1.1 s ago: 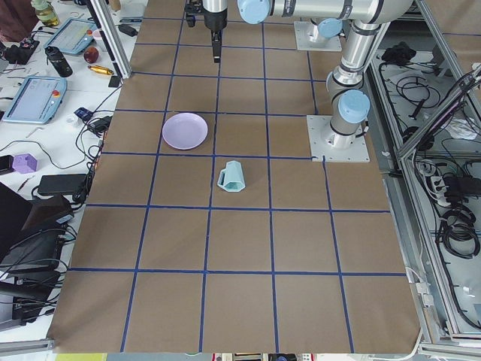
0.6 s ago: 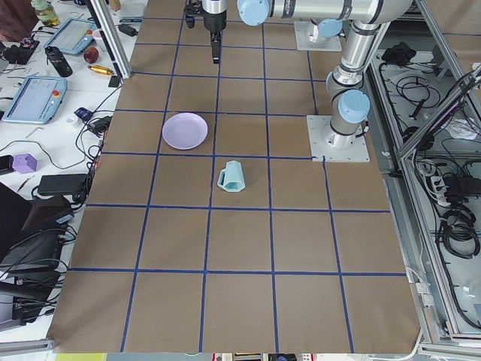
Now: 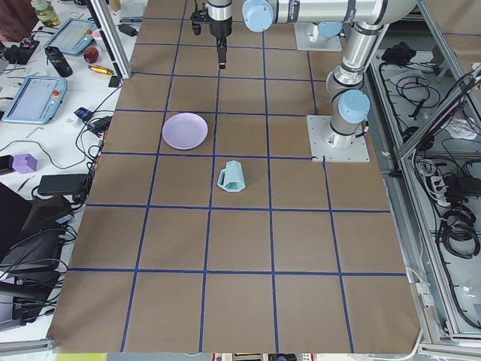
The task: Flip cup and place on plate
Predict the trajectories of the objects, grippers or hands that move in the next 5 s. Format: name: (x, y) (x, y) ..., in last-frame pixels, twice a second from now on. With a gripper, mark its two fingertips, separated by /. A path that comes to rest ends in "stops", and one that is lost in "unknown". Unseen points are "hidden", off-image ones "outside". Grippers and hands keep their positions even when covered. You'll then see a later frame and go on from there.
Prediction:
black robot gripper: (222, 68)/(222, 65) (226, 95)/(226, 90) (230, 121)/(229, 116) (232, 143)/(231, 137) (232, 160)/(232, 152) (232, 177)/(232, 168) (232, 184)/(232, 175) (231, 182)/(231, 174) (230, 175)/(230, 170) (229, 169)/(229, 165) (218, 149)/(218, 145)

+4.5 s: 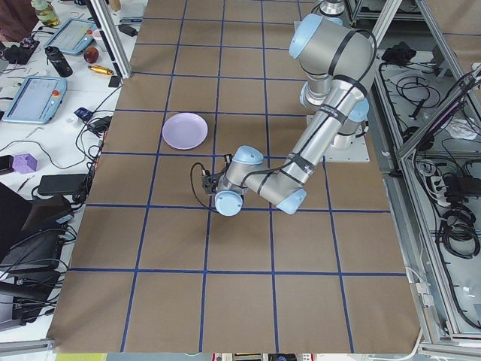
mint green faceted cup: hidden hidden (204, 127) (195, 124) (183, 119) (182, 121) (184, 125) stops
black robot gripper: (229, 168)/(229, 165) (218, 148)/(218, 144) (206, 128)/(206, 124) (195, 119)/(196, 115) (184, 113)/(186, 110) (183, 114)/(185, 111) (185, 117)/(188, 114) (193, 105)/(195, 102) (200, 94)/(202, 90) (207, 81)/(209, 77) (215, 66)/(216, 62)

